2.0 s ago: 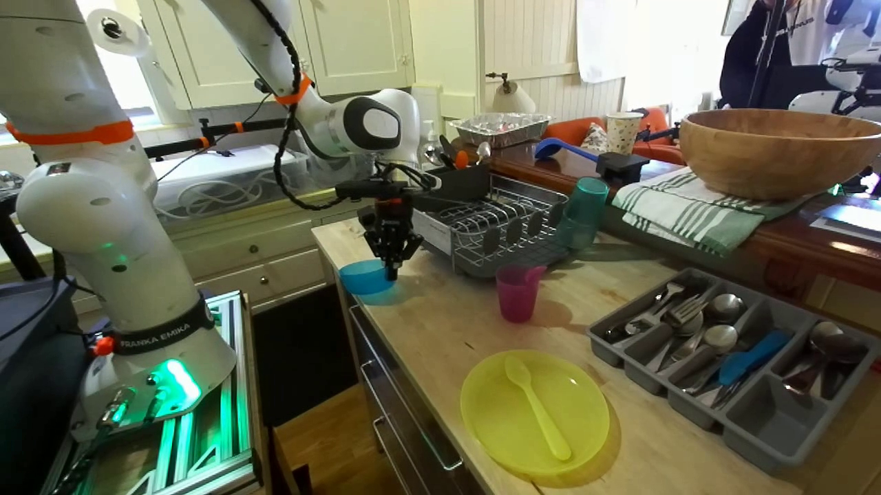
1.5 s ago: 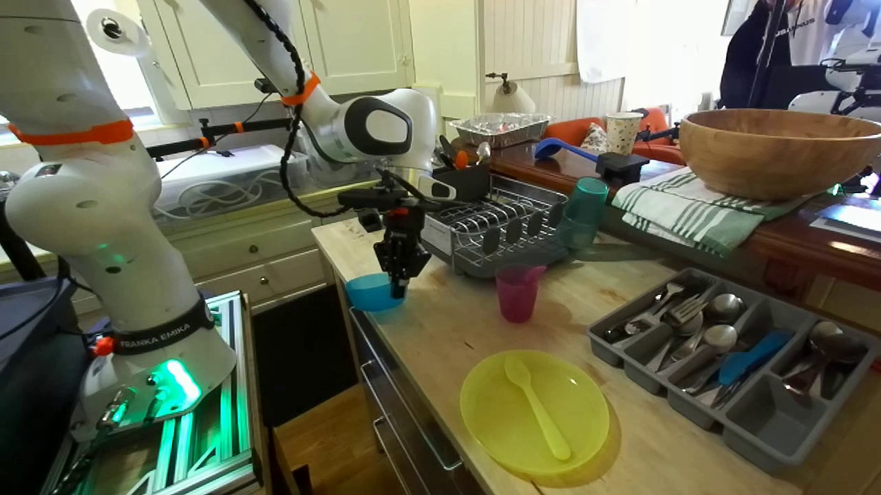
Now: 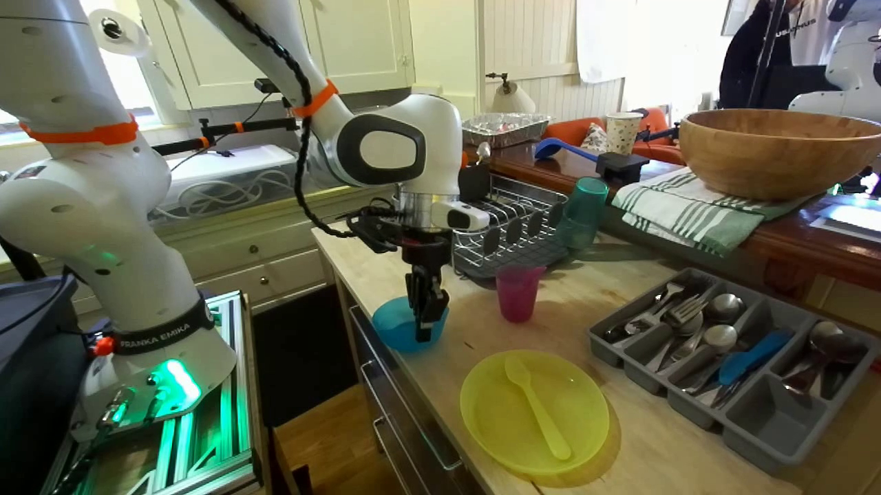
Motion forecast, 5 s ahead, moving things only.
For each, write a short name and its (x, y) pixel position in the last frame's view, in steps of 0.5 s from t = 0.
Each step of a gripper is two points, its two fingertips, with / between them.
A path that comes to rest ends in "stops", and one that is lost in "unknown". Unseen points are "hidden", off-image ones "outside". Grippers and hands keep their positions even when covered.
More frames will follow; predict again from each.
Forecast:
blue plastic bowl: (409, 325) (422, 330) stops
gripper: (424, 341)/(423, 339) (433, 348)/(432, 346) (446, 358)/(440, 347) (466, 340)/(452, 319) (476, 306)/(465, 287) (492, 277)/(483, 261) (492, 277)/(482, 261) (529, 270)/(520, 252) (622, 293)/(604, 265) (694, 314)/(665, 281) (703, 314)/(672, 282)

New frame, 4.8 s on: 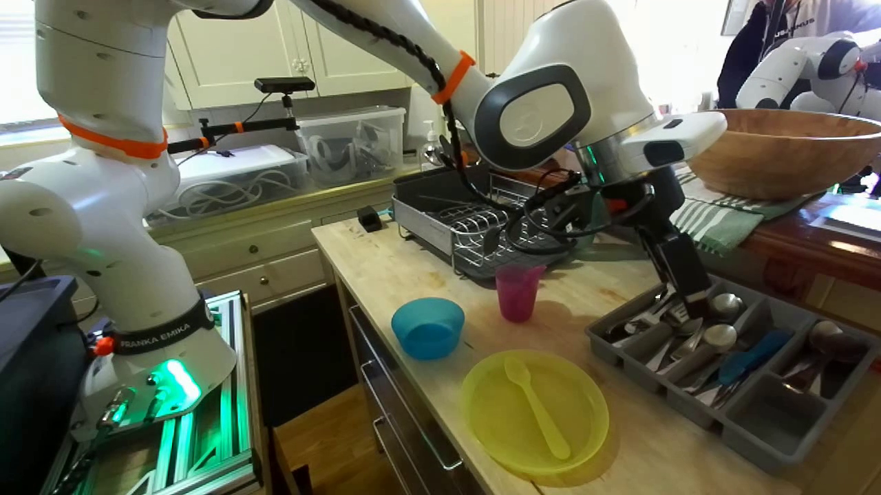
gripper: (701, 315)/(671, 282) (722, 310)/(689, 278) (736, 318)/(701, 287) (732, 320)/(697, 291) (738, 339)/(702, 301) (752, 345)/(715, 299) (759, 358)/(728, 310) (753, 367)/(724, 319) (753, 365)/(724, 317) (757, 368)/(725, 321) (759, 364)/(734, 332)

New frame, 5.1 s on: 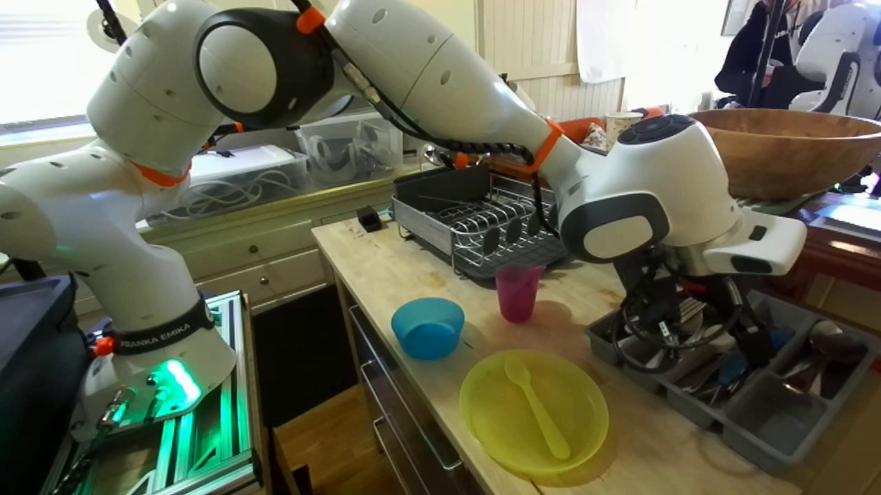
gripper: (760, 365)/(733, 330) (772, 368)/(728, 325) (767, 368)/(720, 327) (764, 367)/(716, 327) (764, 366)/(715, 328) (752, 363)/(703, 327) (742, 362)/(694, 326) (744, 362)/(696, 327) (756, 363)/(704, 330) (750, 369)/(701, 337) (747, 366)/(706, 340)

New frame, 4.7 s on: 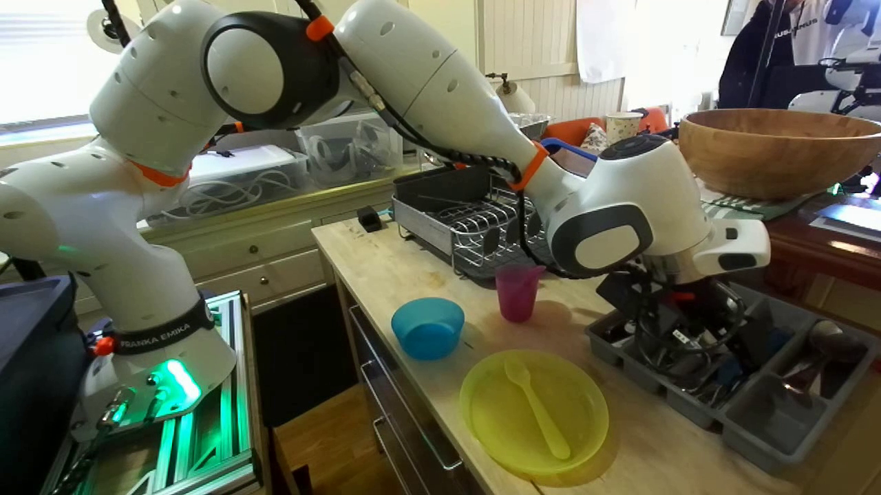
blue plastic knife: (749, 362) (749, 360) (749, 358) (750, 356) (751, 354) (753, 352) (762, 343) (776, 333) (768, 341) (772, 343) (778, 344)
gripper: (751, 370)/(699, 337) (746, 364)/(717, 347) (745, 363)/(721, 349) (745, 361)/(729, 351) (745, 362)/(723, 349) (741, 355)/(731, 350) (750, 350)/(740, 345) (764, 340)/(755, 336) (757, 344)/(746, 338) (747, 347)/(746, 346) (751, 349)/(749, 348)

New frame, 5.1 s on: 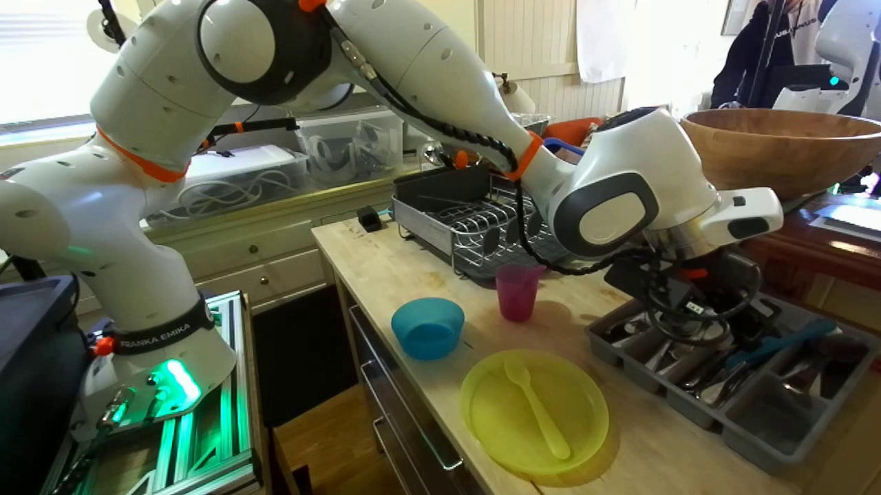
blue plastic knife: (779, 344) (810, 319) (798, 293) (751, 293) (729, 291) (720, 286) (685, 277) (633, 281) (589, 282) (584, 279) (557, 286)
gripper: (753, 348)/(751, 347) (777, 324)/(775, 324) (766, 297)/(764, 296) (707, 294)/(705, 293) (696, 292)/(694, 291) (693, 285)/(692, 284) (647, 276)/(646, 275) (595, 279)/(595, 278) (553, 277)/(552, 277) (550, 276)/(550, 275) (527, 281)/(527, 280)

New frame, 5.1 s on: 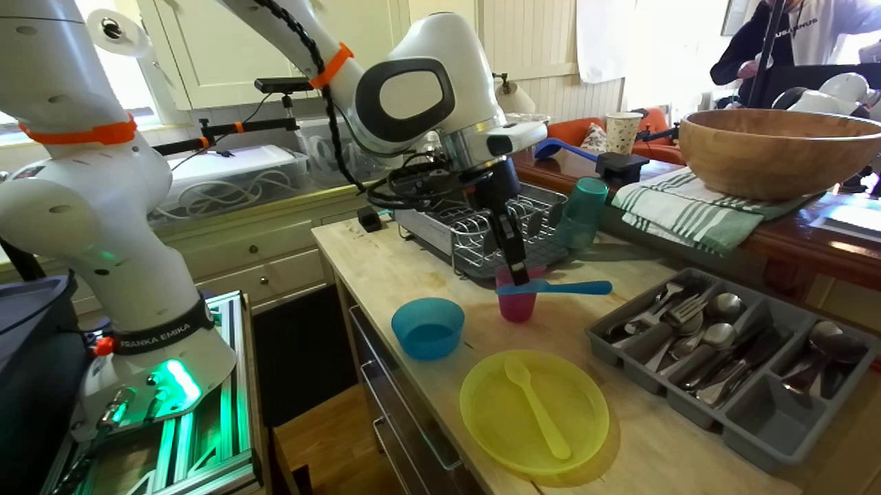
blue plastic knife: (553, 287) (531, 295) (499, 290) (477, 290) (459, 291) (442, 293) (437, 297) (434, 301) stops
gripper: (523, 283)/(522, 282) (499, 290)/(499, 289) (467, 281)/(467, 280) (440, 283)/(440, 283) (422, 281)/(422, 281) (413, 281)/(413, 281) (407, 282)/(407, 282) stops

